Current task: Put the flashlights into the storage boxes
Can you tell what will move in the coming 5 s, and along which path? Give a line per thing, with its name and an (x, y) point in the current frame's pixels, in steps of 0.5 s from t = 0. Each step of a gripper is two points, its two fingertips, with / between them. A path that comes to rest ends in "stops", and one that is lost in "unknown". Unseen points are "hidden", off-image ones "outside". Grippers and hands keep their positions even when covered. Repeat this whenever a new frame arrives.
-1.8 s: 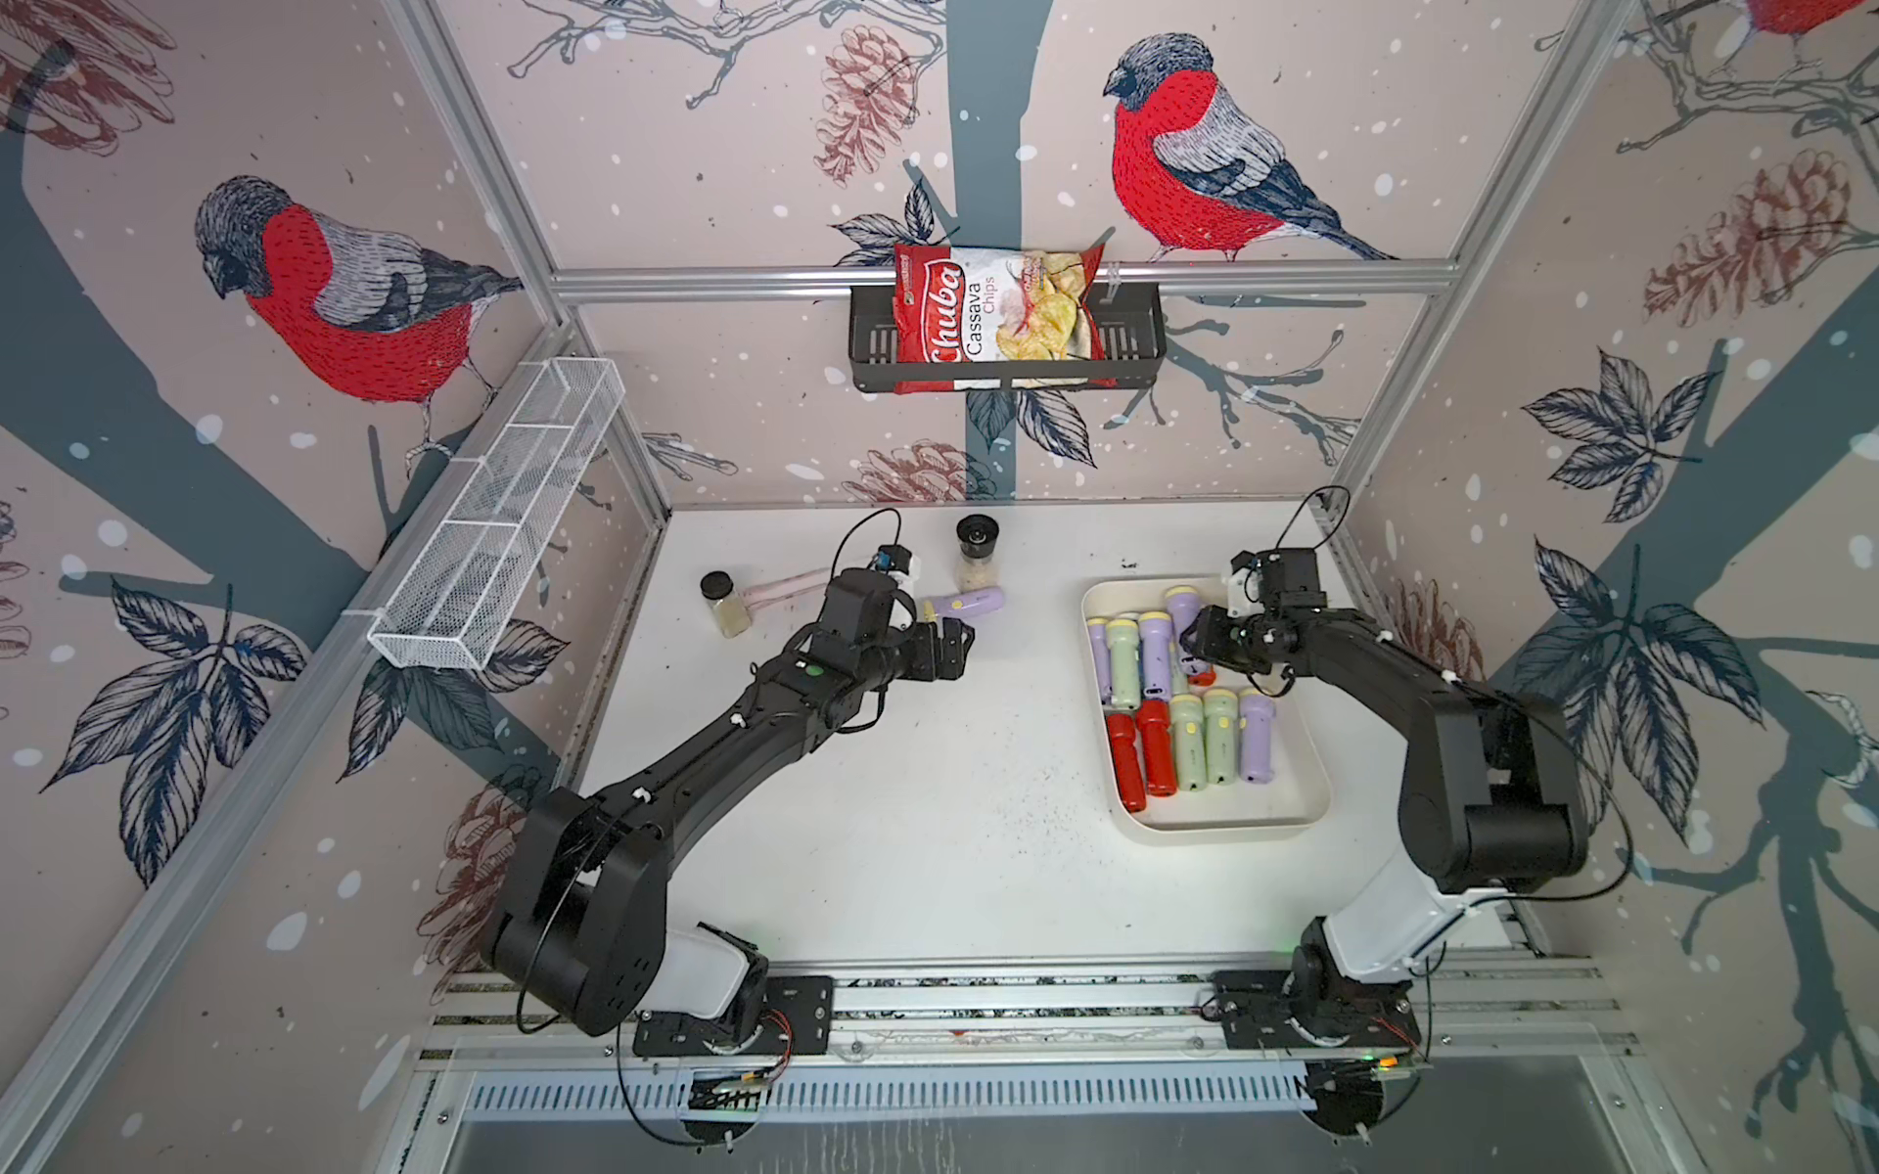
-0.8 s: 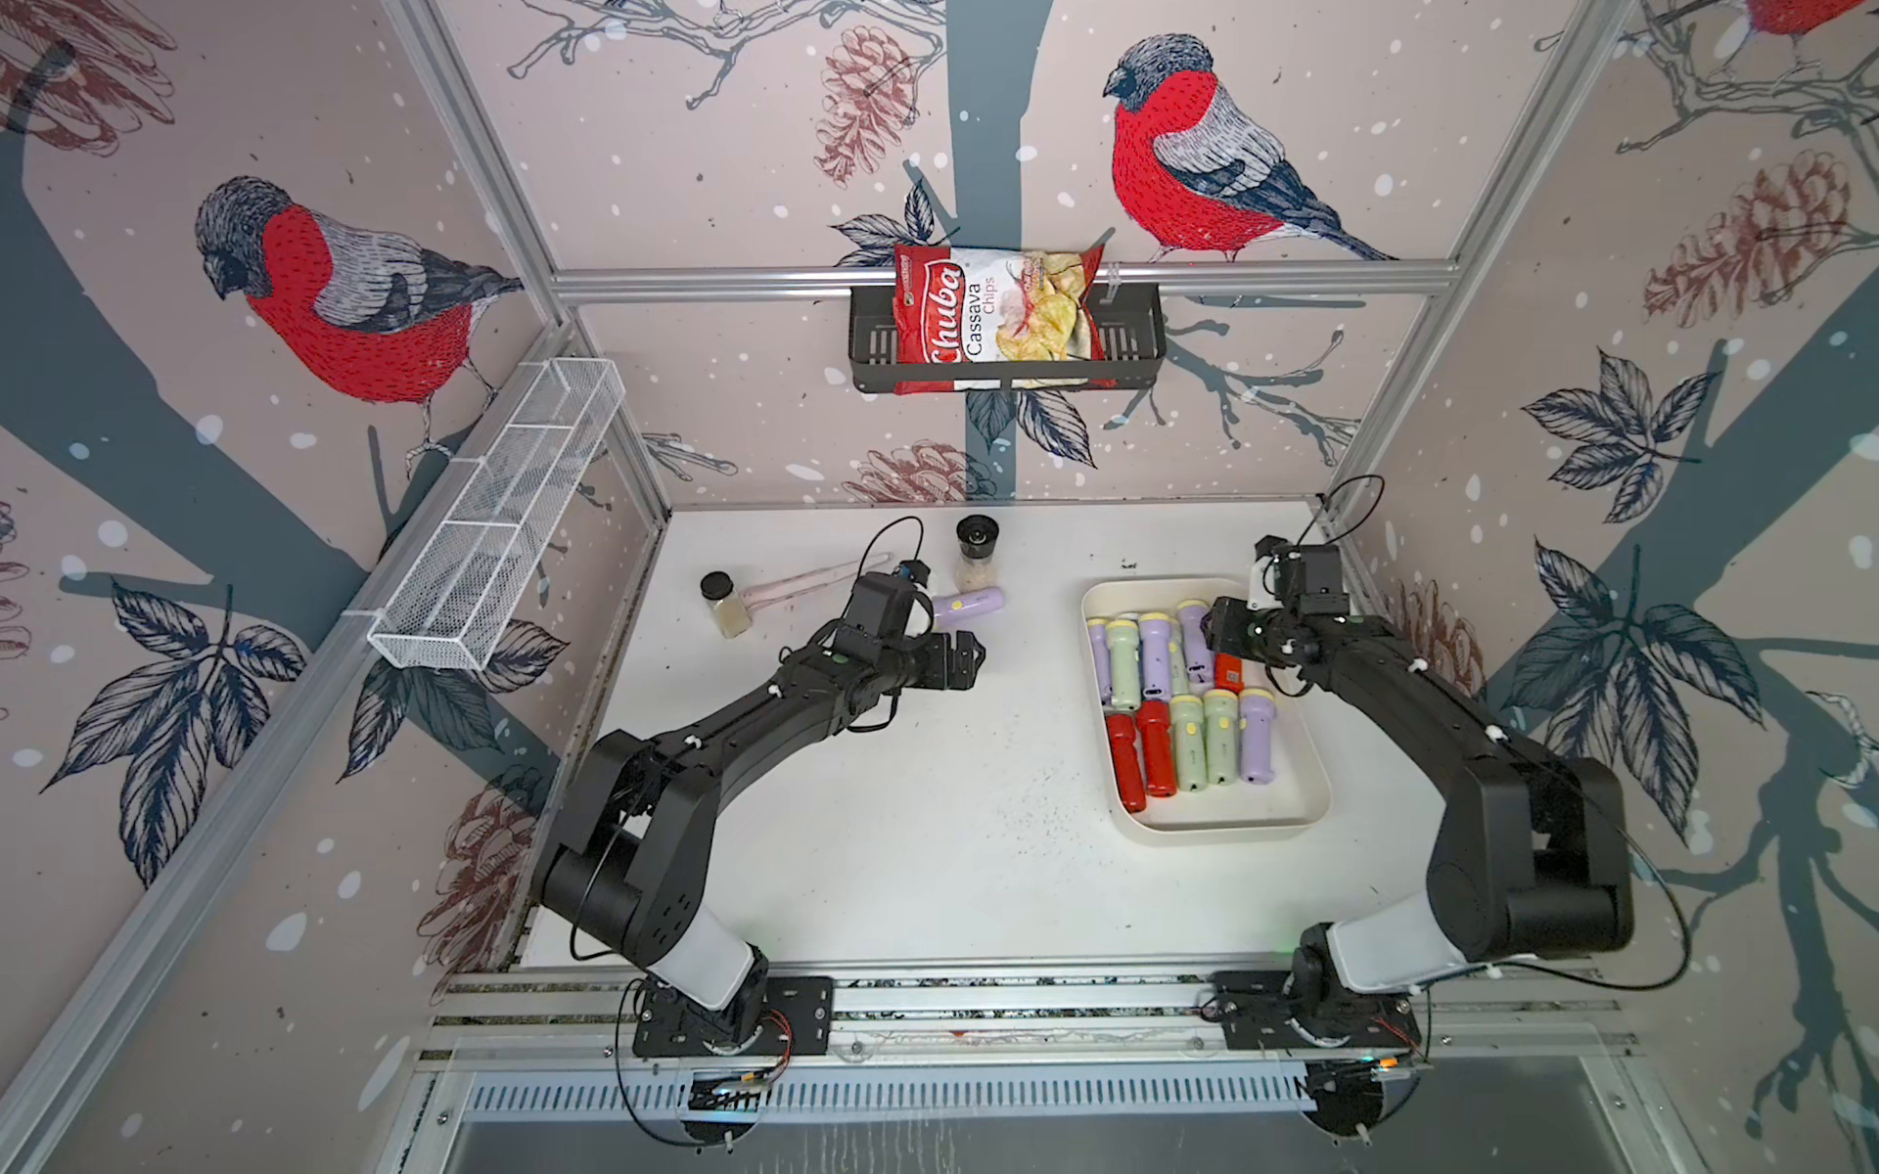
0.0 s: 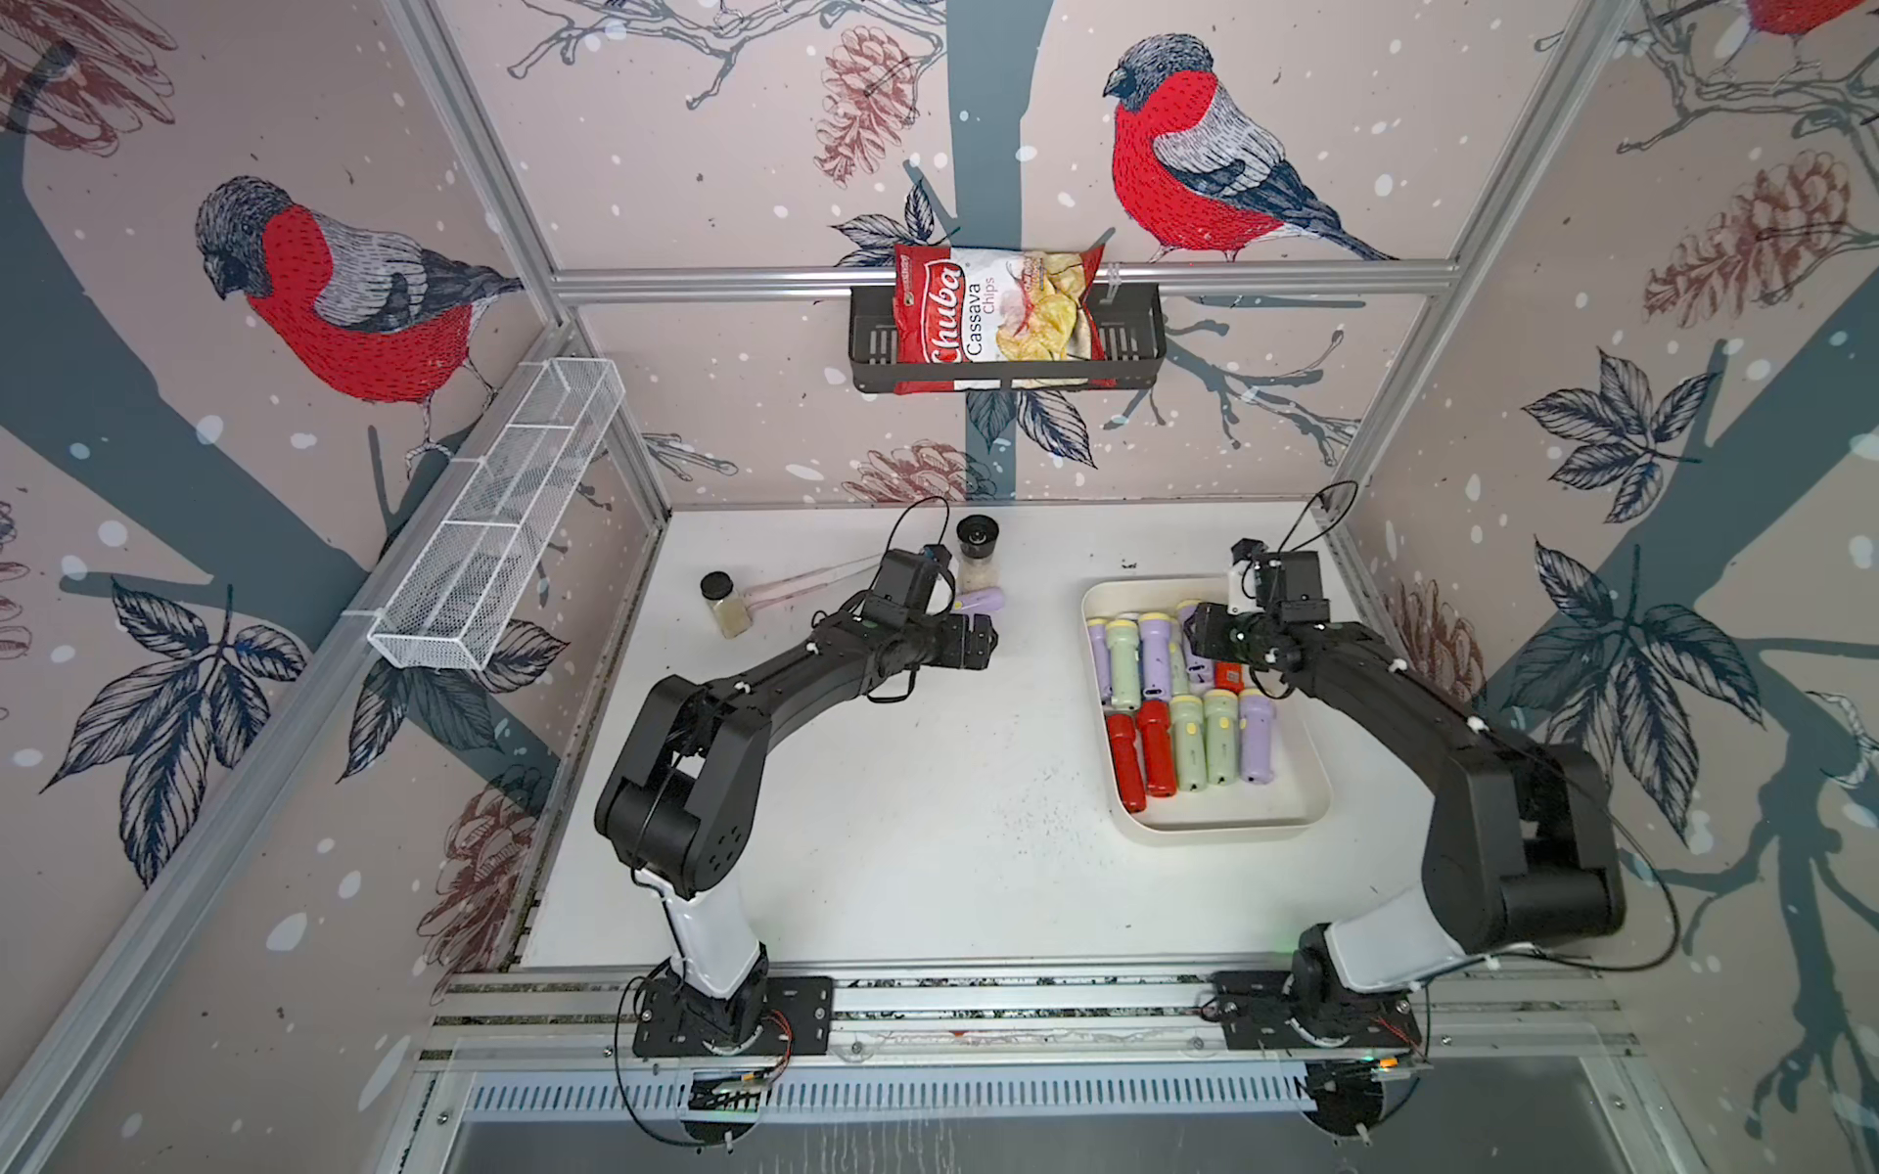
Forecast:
purple flashlight with yellow rim: (963, 605) (964, 606) (966, 608) (966, 608) (966, 608) (969, 608) (984, 616) (1000, 649) (1014, 693) (1028, 737) (1035, 748)
robot's left gripper: (936, 634)/(995, 639) (907, 590)/(962, 601) (912, 571)/(950, 604) (920, 585)/(942, 625) (924, 597)/(942, 632) (935, 606)/(948, 632) (940, 609)/(951, 632) (972, 668)/(986, 694) (981, 738)/(1000, 764) (986, 763)/(1009, 785) (993, 767)/(1015, 787)
robot's right gripper: (1187, 626)/(1220, 631) (1132, 632)/(1165, 625) (1135, 636)/(1172, 625) (1138, 642)/(1174, 629) (1136, 644)/(1173, 630) (1137, 645)/(1173, 630) (1140, 641)/(1176, 625) (1120, 668)/(1153, 643) (1087, 717)/(1114, 676) (1062, 748)/(1082, 699) (1047, 766)/(1056, 715)

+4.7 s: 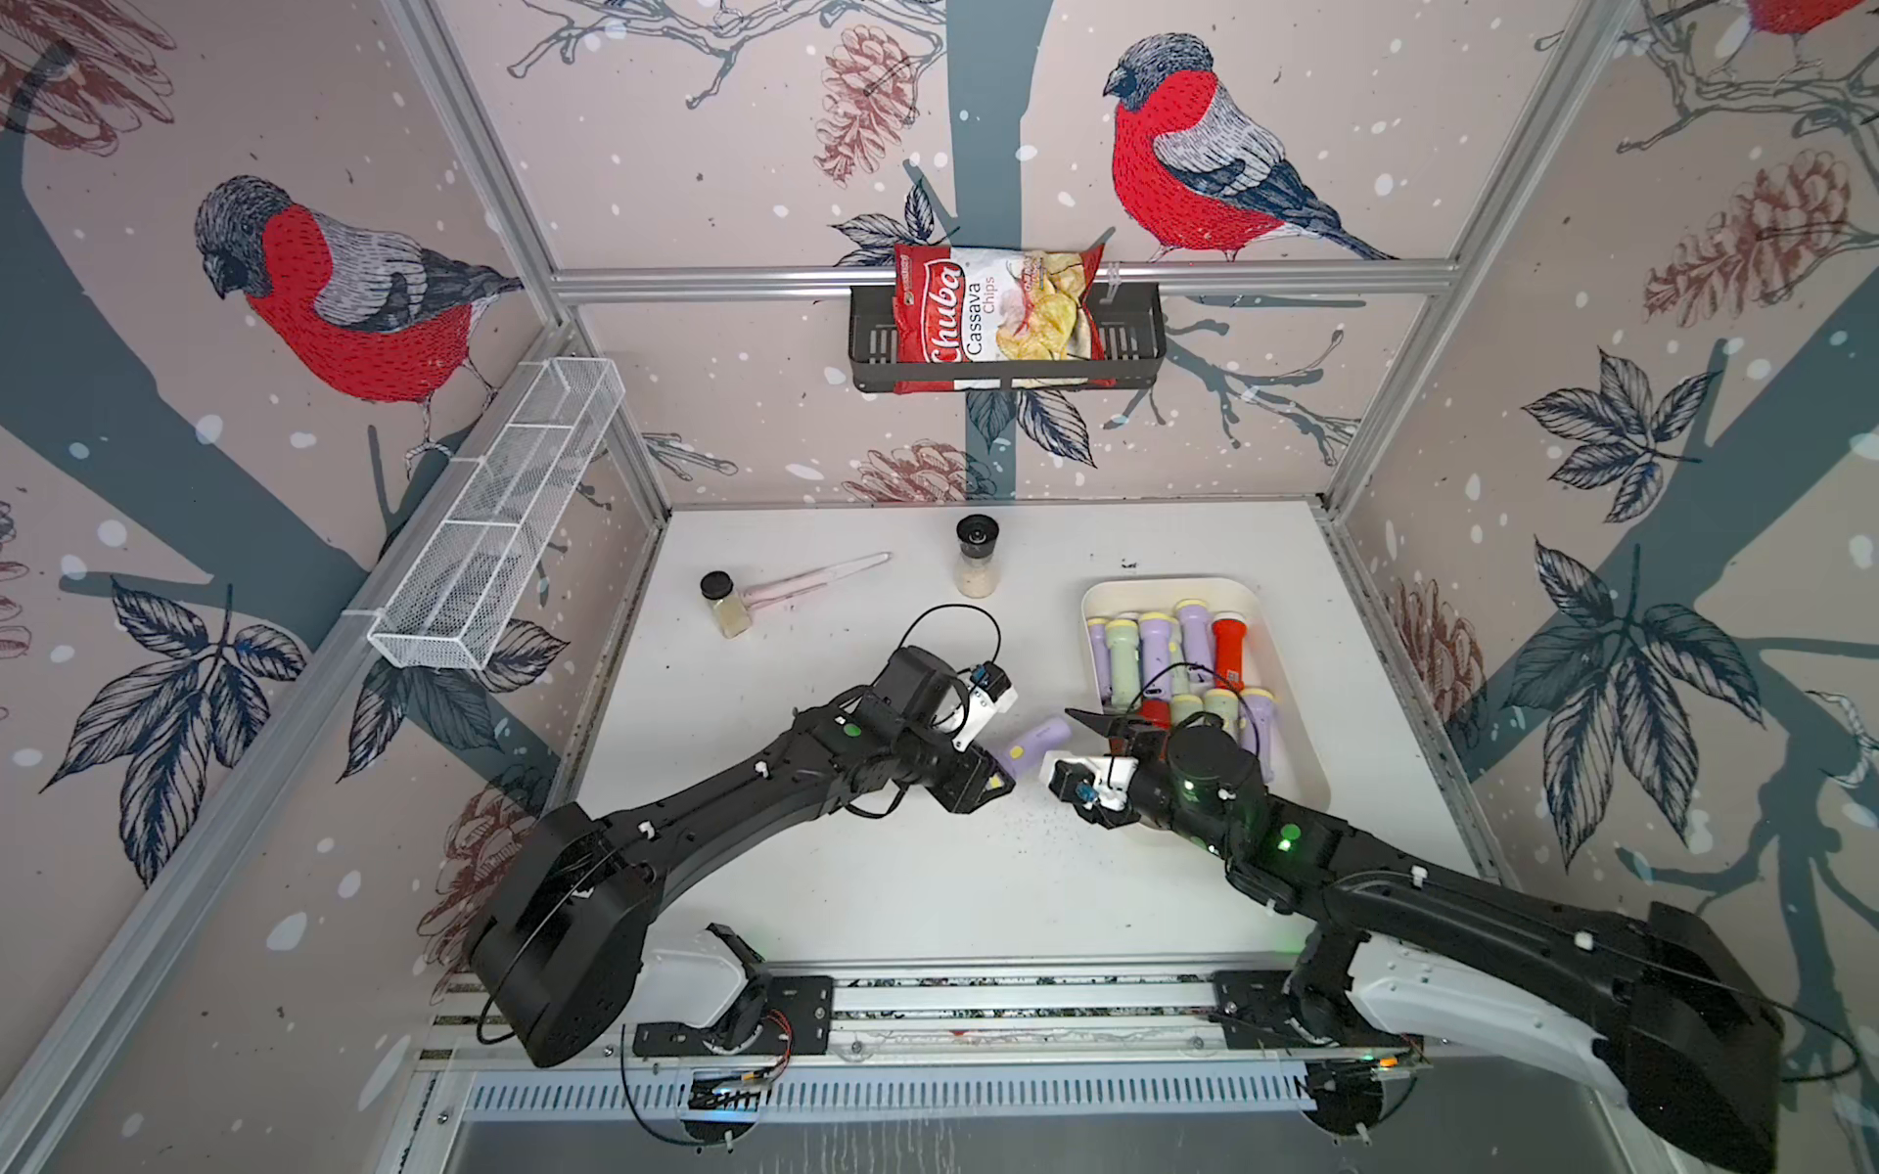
purple flashlight with yellow rim: (1030, 745) (1038, 749) (1048, 745) (1075, 714) (1103, 682) (1133, 654) (1156, 650) (1179, 645) (1194, 643) (1195, 643) (1140, 649)
cream storage tray: (1201, 707) (1201, 707) (1201, 707) (1201, 707) (1201, 707) (1201, 707) (1201, 707) (1201, 707) (1201, 707) (1201, 707) (1136, 709)
red flashlight: (1227, 655) (1227, 655) (1227, 655) (1227, 655) (1227, 655) (1227, 655) (1227, 655) (1227, 655) (1227, 655) (1227, 655) (1178, 660)
purple flashlight: (1195, 646) (1195, 646) (1195, 646) (1195, 646) (1195, 646) (1194, 646) (1189, 651) (1183, 655) (1180, 657) (1180, 657) (1122, 659)
robot's left gripper: (988, 765)/(1011, 786) (999, 765)/(1021, 785) (1004, 763)/(1026, 782) (1002, 741)/(1029, 766) (949, 691)/(1007, 728) (933, 663)/(996, 695) (949, 666)/(1010, 697) (956, 666)/(1017, 697) (959, 666)/(1019, 695) (944, 662)/(1004, 686) (892, 645)/(957, 654)
robot's right gripper: (1054, 763)/(1070, 711) (1046, 765)/(1051, 715) (1049, 751)/(1049, 715) (1058, 746)/(1060, 720) (1063, 749)/(1080, 723) (1126, 676)/(1150, 669) (1186, 646)/(1207, 651) (1174, 656)/(1196, 662) (1200, 622)/(1238, 635) (1277, 642)/(1318, 672) (1187, 660)/(1228, 679)

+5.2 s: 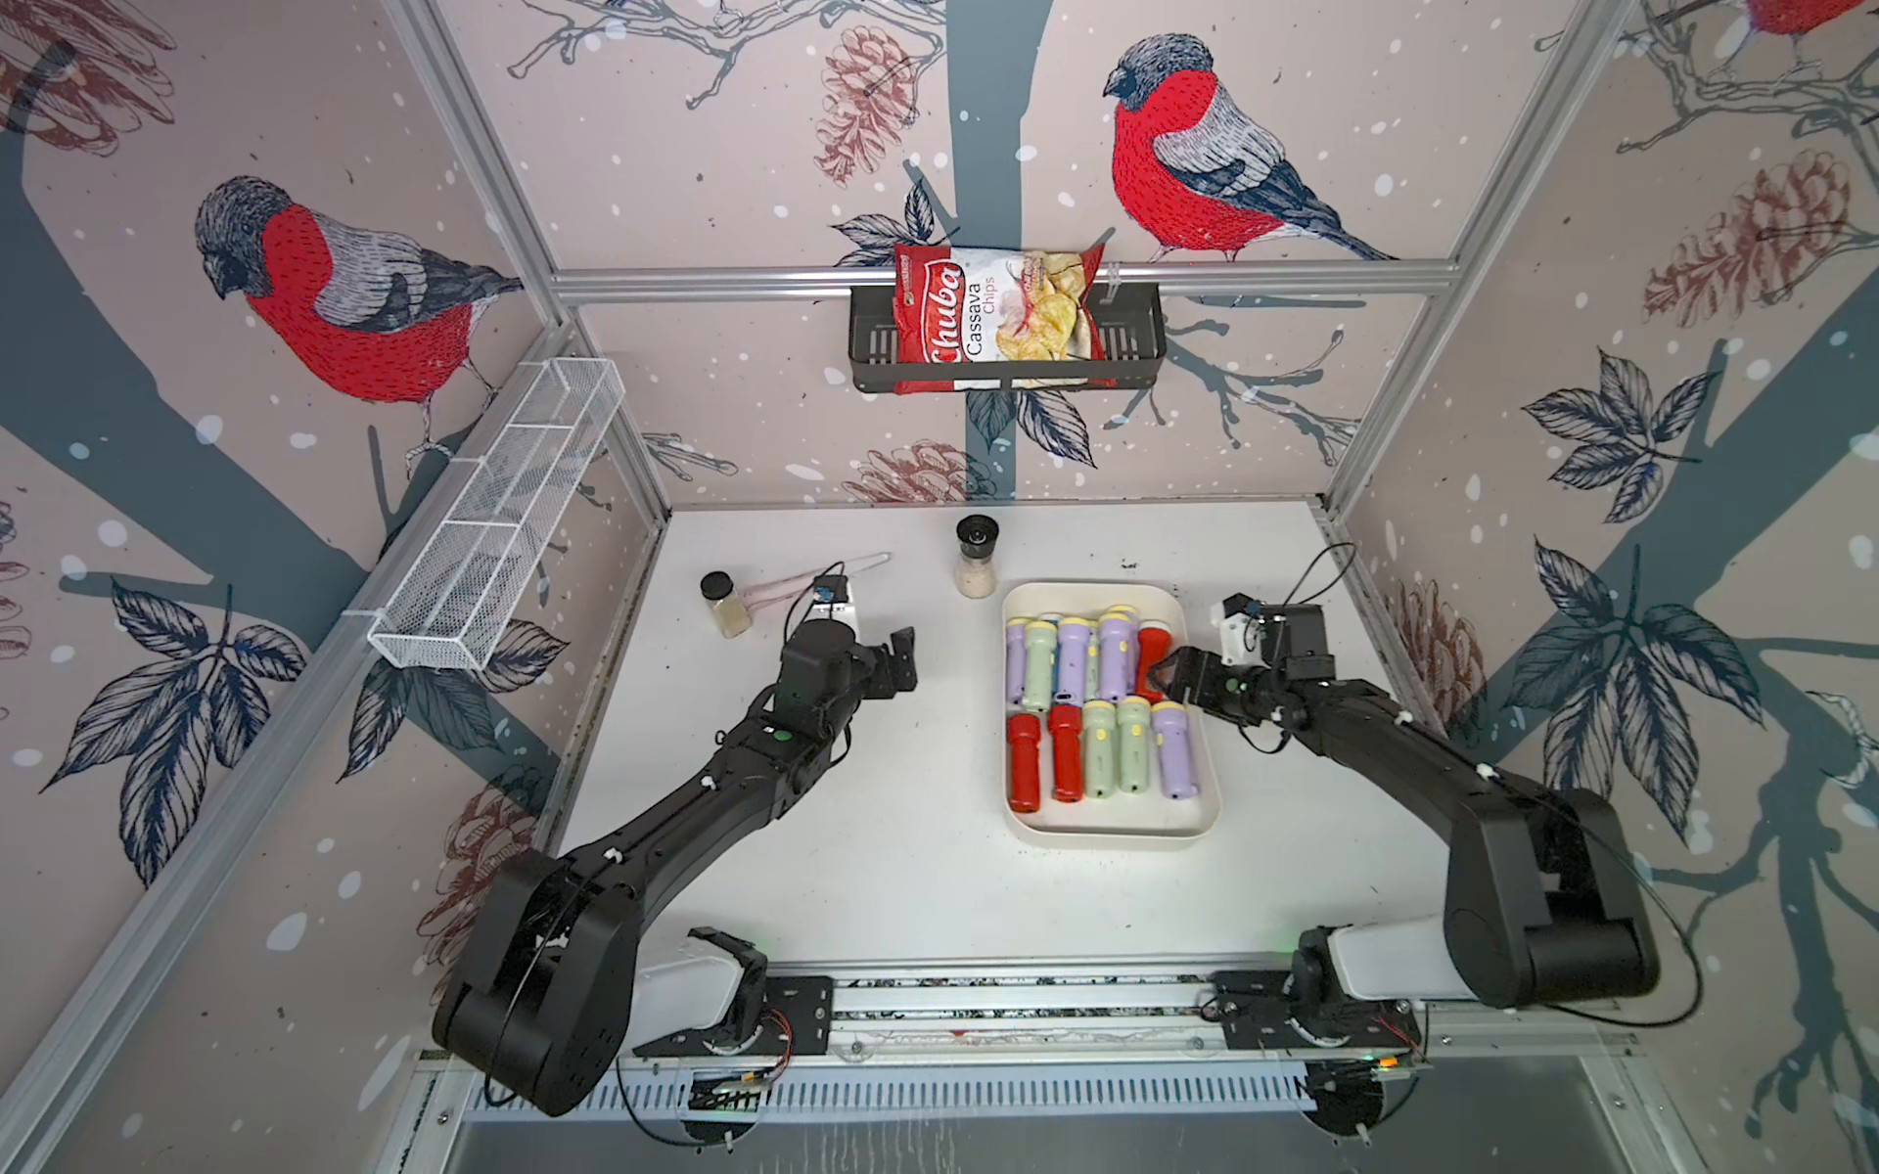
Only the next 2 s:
purple flashlight with yellow rim: (1113, 652) (1057, 656) stops
cream storage tray: (1104, 710) (1032, 713) (1013, 713) stops
red flashlight: (1154, 663) (1100, 670) stops
purple flashlight: (1092, 660) (1036, 663) stops
robot's left gripper: (844, 635)/(911, 632) (737, 668)/(809, 648) (705, 693)/(778, 674) (692, 667)/(764, 647) (699, 672)/(770, 653)
robot's right gripper: (1149, 673)/(1190, 689) (1104, 659)/(1147, 672) (1285, 633)/(1352, 665) (1284, 666)/(1358, 688) (1242, 661)/(1318, 669)

